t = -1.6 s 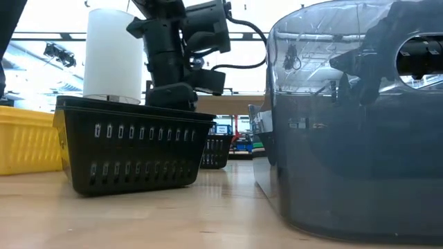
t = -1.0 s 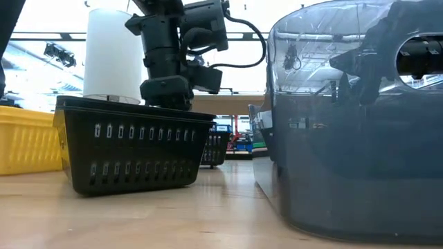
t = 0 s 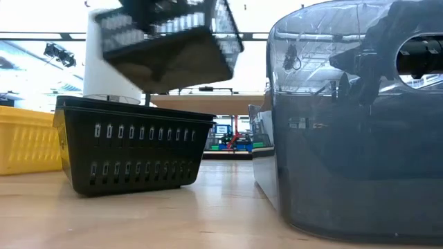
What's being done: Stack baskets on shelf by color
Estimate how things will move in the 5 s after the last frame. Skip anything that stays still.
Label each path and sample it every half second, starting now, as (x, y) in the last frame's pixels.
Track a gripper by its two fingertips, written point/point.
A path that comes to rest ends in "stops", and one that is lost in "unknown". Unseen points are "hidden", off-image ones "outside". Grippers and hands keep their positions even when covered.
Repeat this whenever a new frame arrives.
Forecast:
black slotted basket: (170, 43) (163, 41) (156, 40) (140, 71) (131, 98) (120, 128) stops
black slotted basket stack: (133, 146) (133, 146) (133, 146) (133, 146) (129, 146) (118, 147) stops
robot's left gripper: (141, 29)/(141, 29) (98, 25)/(98, 25) (91, 49)/(91, 49) (78, 80)/(78, 80) (63, 111)/(50, 111) (90, 98)/(38, 92) outside outside outside outside outside
robot's right gripper: (329, 62)/(329, 63) (329, 62)/(329, 63) (329, 62)/(329, 63) (329, 62)/(329, 63) (329, 61)/(329, 63) (329, 62)/(329, 63) (329, 62)/(329, 63) (330, 27)/(330, 29) (330, 12)/(329, 13) (300, 37)/(300, 39) (288, 60)/(289, 68)

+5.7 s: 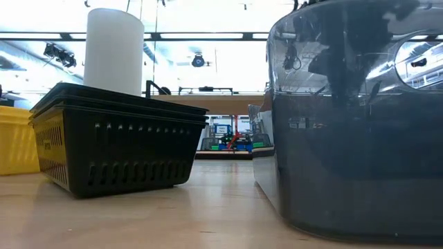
translucent gray bin: (367, 124) (367, 124) (367, 124) (367, 124) (368, 123) (374, 119) (377, 116) stops
translucent gray bin: (374, 137) (374, 137) (374, 137) (374, 137) (374, 133) (355, 89) (355, 49) (382, 24) (418, 24) (422, 50) (413, 85)
robot's right gripper: (353, 90)/(340, 100) (369, 108)/(350, 113) (366, 128)/(348, 130) (363, 129)/(355, 130) (361, 107)/(360, 107) (344, 46)/(344, 47) outside outside outside outside outside

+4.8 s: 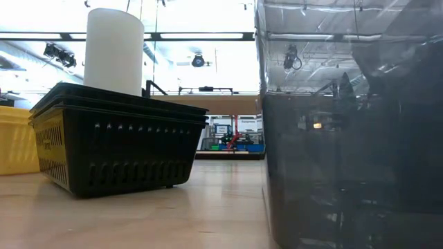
translucent gray bin: (415, 80) (410, 93) (427, 110) (435, 127) stops

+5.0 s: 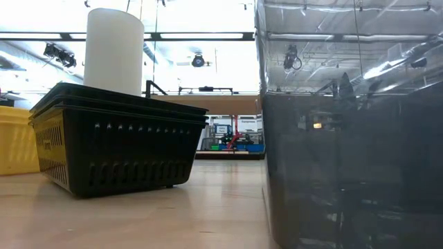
translucent gray bin: (377, 116) (377, 116) (377, 116) (377, 116) (377, 116) (377, 116) (377, 116) (377, 112) (386, 79) (401, 25) (419, 29)
robot's right gripper: outside outside outside outside/(295, 8) (309, 2)/(303, 28) (308, 86)/(301, 99) (305, 131)/(297, 138) (307, 155)/(304, 156) (313, 119)/(313, 119) (331, 20)/(331, 20) (397, 41)/(397, 42)

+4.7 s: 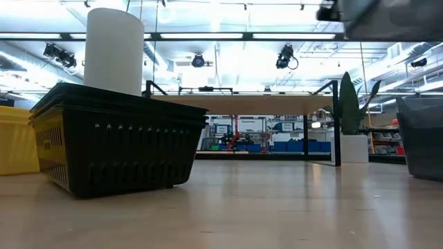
translucent gray bin: (408, 0) (428, 54) (438, 87) (435, 95) (436, 110) (439, 118) stops
robot's right gripper: (364, 24)/(364, 24) (412, 61)/(411, 61) (407, 83)/(406, 84) (406, 82)/(404, 84) (409, 80)/(402, 85) (420, 75)/(412, 81) (392, 81)/(387, 86) (375, 71)/(372, 77) (412, 71)/(397, 87) (438, 122)/(413, 132) (423, 140)/(411, 144)

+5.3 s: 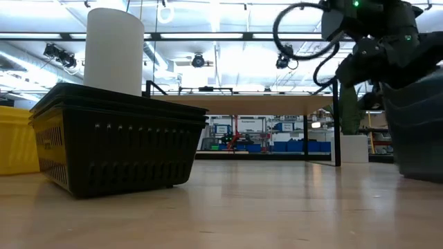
translucent gray bin: (433, 116) (412, 43) (356, 5) (300, 16) (304, 34) (307, 53) (301, 56) (294, 60) (293, 60) (293, 60) (300, 60)
translucent gray bin: (434, 125) (413, 50) (355, 11) (299, 21) (304, 38) (307, 56) (301, 60) (295, 63) (294, 64) (294, 64) (300, 64)
translucent gray bin: (435, 135) (413, 59) (355, 17) (298, 26) (302, 43) (306, 60) (300, 64) (295, 68) (294, 68) (294, 68) (300, 68)
robot's right gripper: (416, 138)/(415, 139) (365, 77)/(364, 78) (311, 33)/(311, 34) (276, 45)/(276, 46) (285, 62)/(285, 62) (281, 73)/(281, 74) (277, 85)/(276, 86) (280, 82)/(280, 83) (276, 59)/(276, 61) (242, 33)/(243, 38) (261, 58)/(260, 63)

